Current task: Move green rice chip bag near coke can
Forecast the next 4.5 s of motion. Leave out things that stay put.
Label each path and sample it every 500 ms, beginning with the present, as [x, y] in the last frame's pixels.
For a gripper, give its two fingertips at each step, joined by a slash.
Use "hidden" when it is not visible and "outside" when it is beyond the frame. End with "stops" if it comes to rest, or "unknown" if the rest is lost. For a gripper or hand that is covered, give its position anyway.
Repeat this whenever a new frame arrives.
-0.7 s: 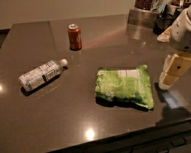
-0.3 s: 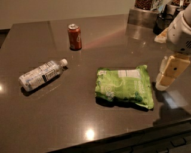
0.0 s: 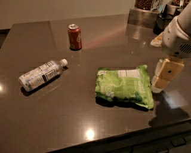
green rice chip bag: [124, 87] [124, 87] [124, 87] [124, 87] [124, 88] [117, 73] [111, 58] [108, 50] [104, 47] [103, 45]
robot gripper: [155, 91]/[151, 44] [145, 96]/[142, 51] [135, 101]/[131, 58] [126, 103]/[122, 66] [120, 97]/[118, 76] [113, 80]/[113, 66] [107, 63]/[107, 56] [103, 54]/[104, 48] [99, 50]/[101, 44] [97, 48]/[99, 42]

